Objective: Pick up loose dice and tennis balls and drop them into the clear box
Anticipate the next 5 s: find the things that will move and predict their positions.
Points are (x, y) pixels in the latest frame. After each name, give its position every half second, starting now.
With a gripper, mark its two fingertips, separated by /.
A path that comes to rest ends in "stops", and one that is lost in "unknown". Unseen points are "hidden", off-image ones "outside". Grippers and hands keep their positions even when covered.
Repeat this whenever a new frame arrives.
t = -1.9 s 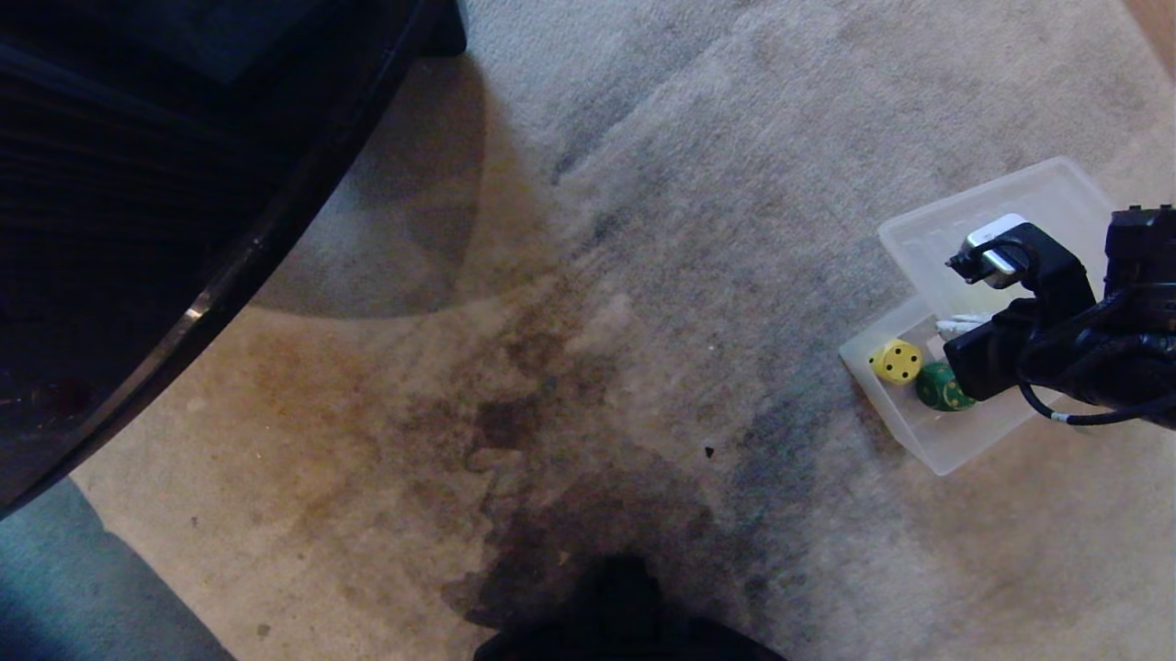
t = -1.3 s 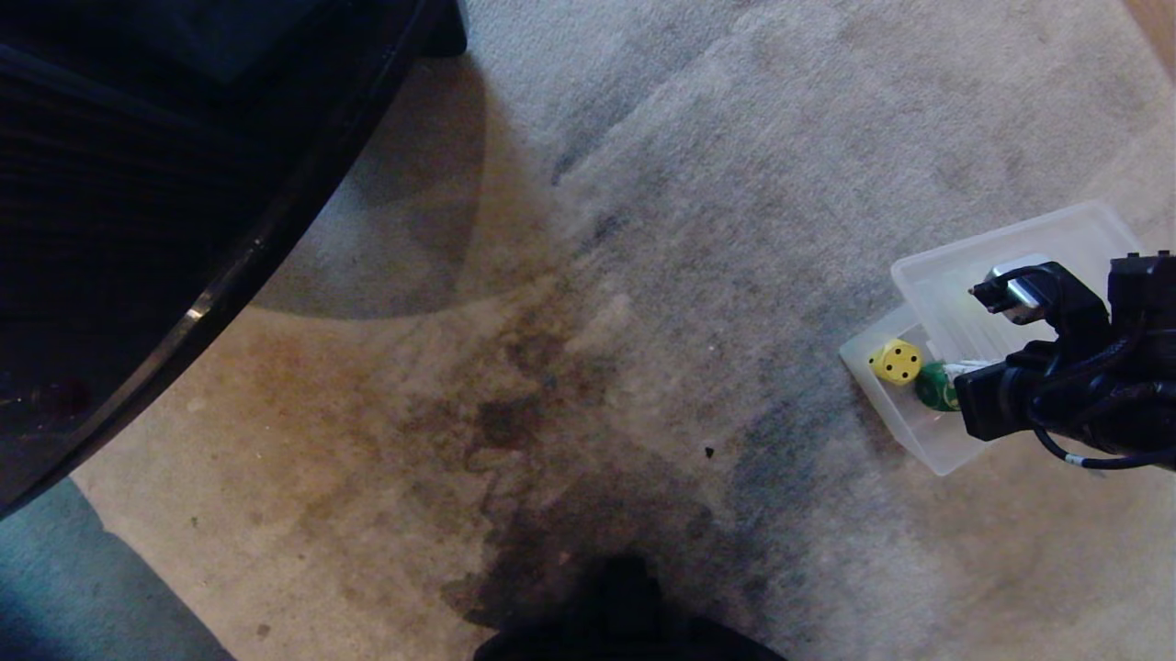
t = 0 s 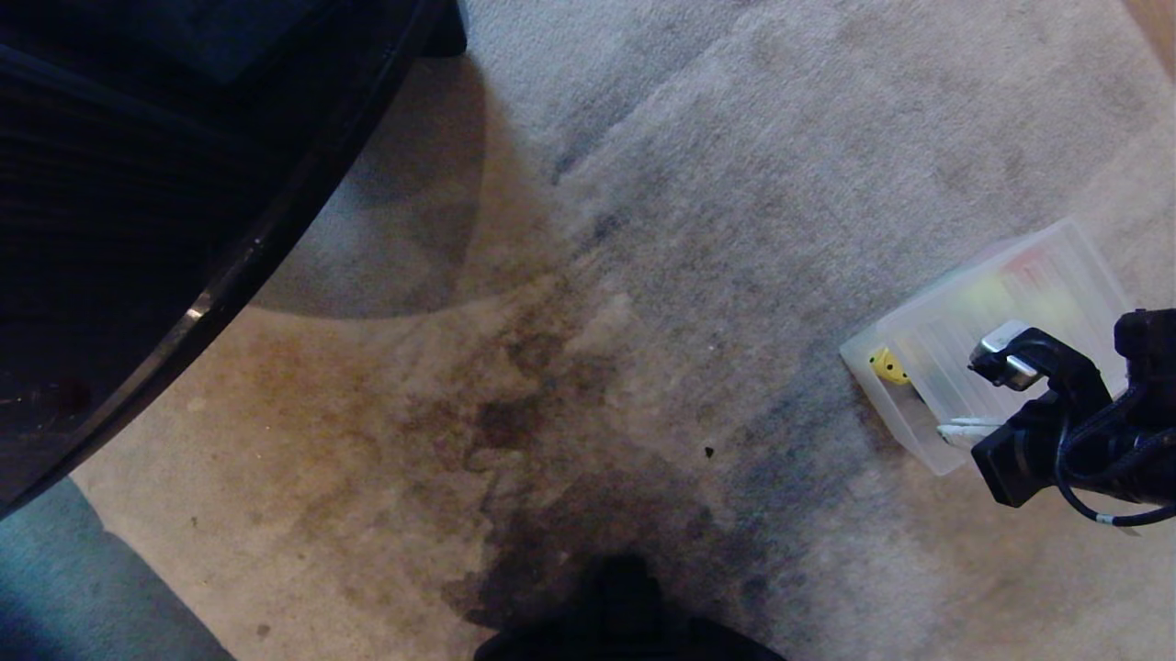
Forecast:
robot's right gripper: (953, 427)/(955, 426) (937, 432)/(938, 431) (935, 434)/(937, 433) (957, 430)/(959, 429) (958, 439)/(960, 438) (946, 464)/(971, 436) (933, 459)/(981, 412) (969, 409)/(1008, 391) (1032, 332)/(1034, 331) (1123, 241)/(1126, 241) (1117, 255)/(1120, 255)

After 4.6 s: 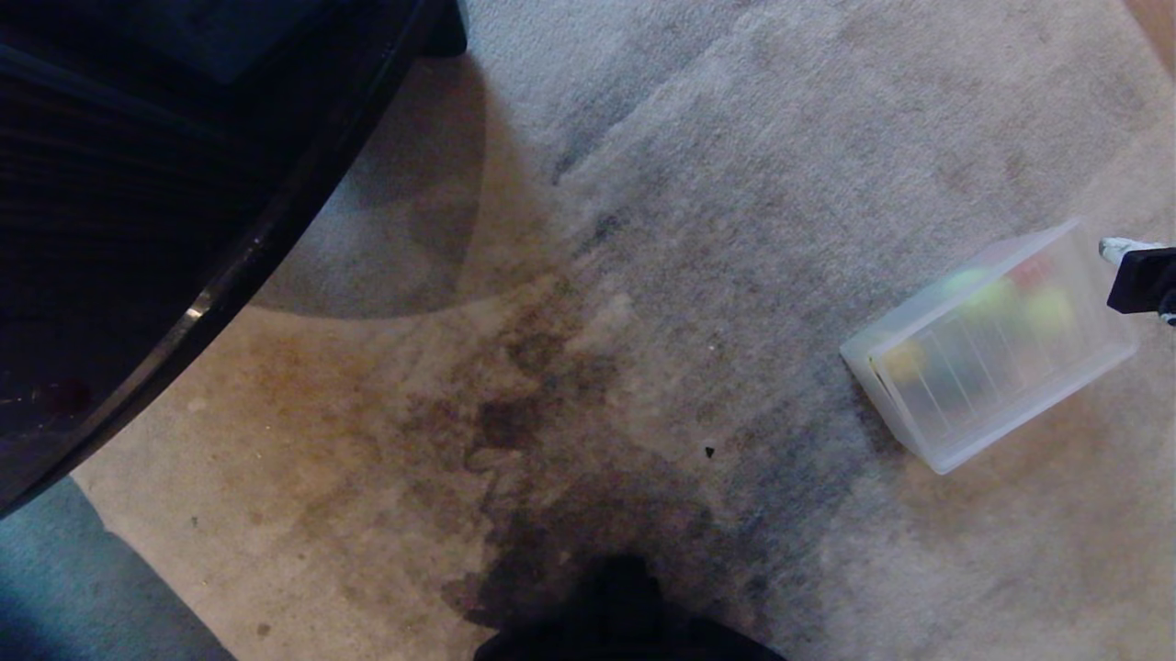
robot's right gripper: (1123, 244)/(1125, 244) (1117, 254)/(1119, 253) (1112, 242)/(1114, 242) (1089, 269)/(1091, 269) (1073, 289)/(1074, 289) (1063, 301)/(1065, 301) (1069, 286)/(1071, 286) (1008, 274)/(1010, 274) (966, 261)/(967, 261) (956, 281)/(958, 281) (956, 282)/(957, 282)

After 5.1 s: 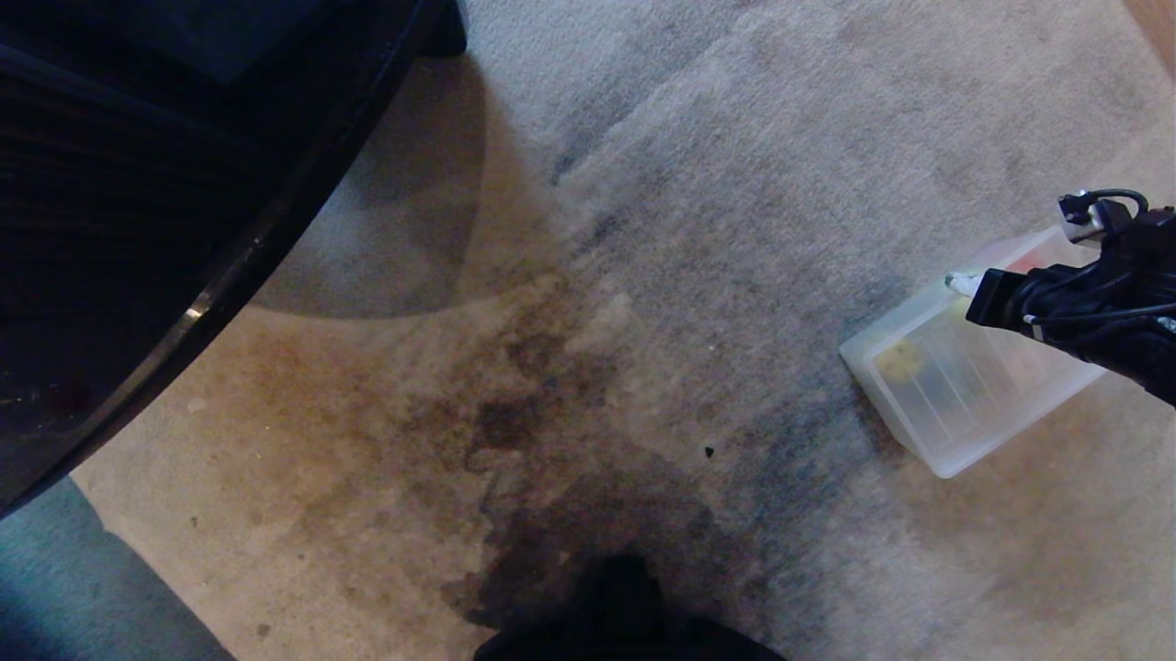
translucent plastic box lid: (998, 351) (998, 351) (998, 351) (998, 351) (998, 351) (998, 351) (998, 351) (993, 353) (978, 362) (950, 382) (922, 401)
robot's right gripper: (959, 277)/(960, 277) (984, 268)/(985, 268) (1057, 374)/(1059, 374) (1154, 576)/(1156, 575) outside outside stops

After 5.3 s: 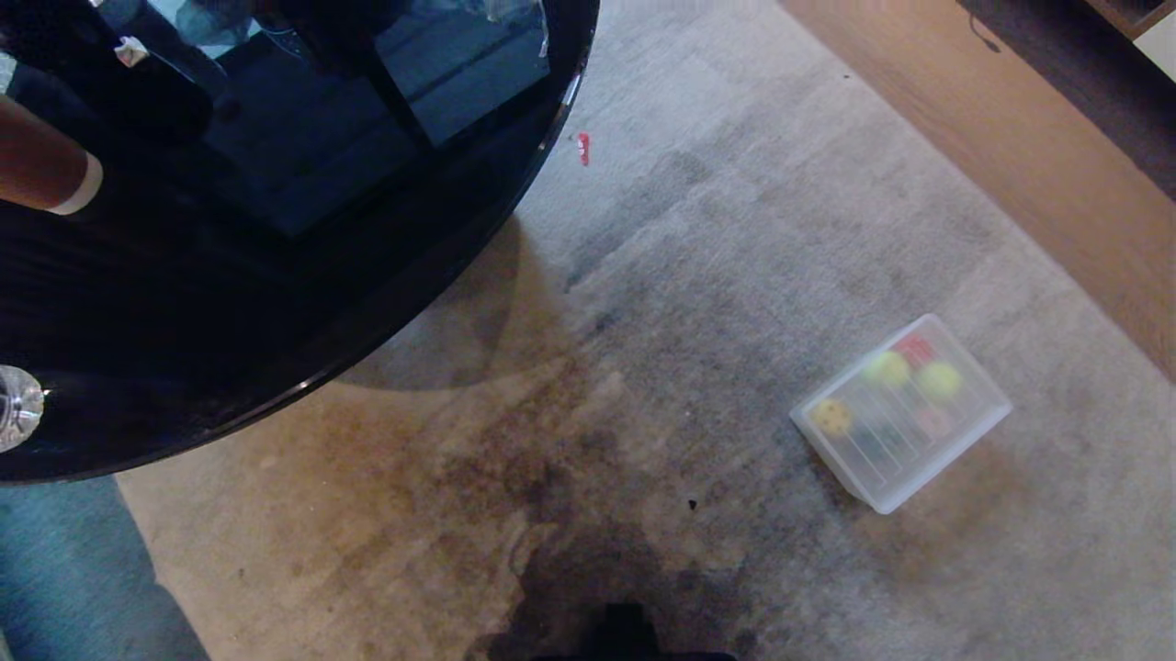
translucent plastic box lid: (908, 411) (893, 433) (879, 455) (865, 477) (855, 501) (848, 524) (843, 549) (841, 572) (838, 594) stops

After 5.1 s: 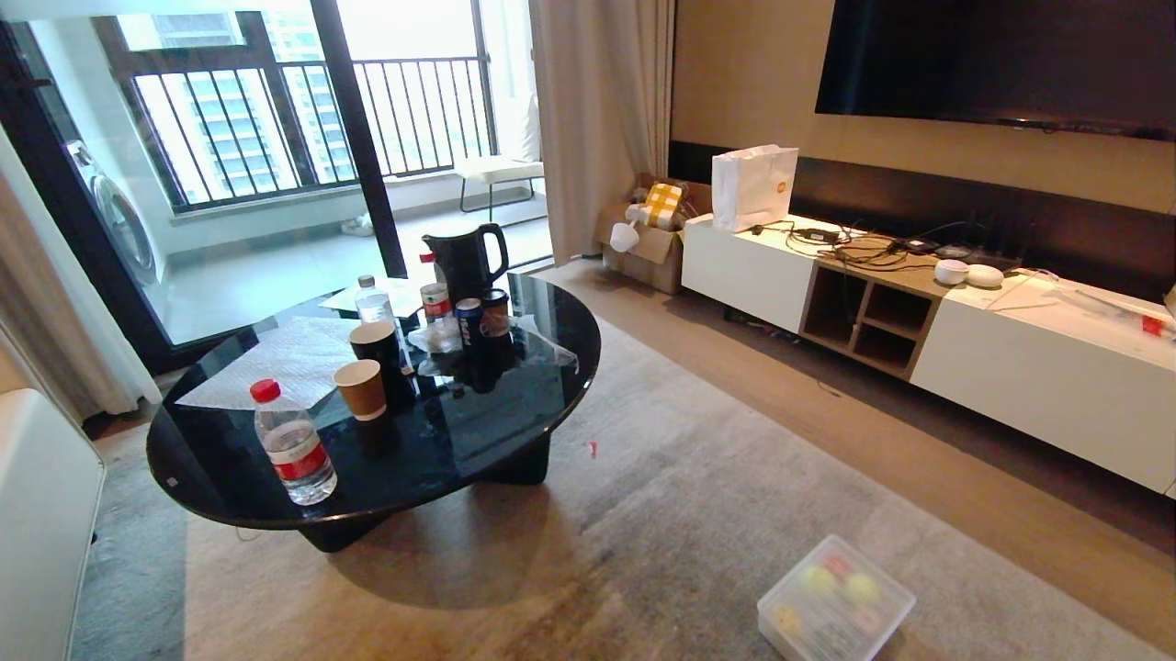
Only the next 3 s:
translucent plastic box lid: (838, 602) (841, 610) (848, 625) (856, 640) (886, 647) hidden hidden

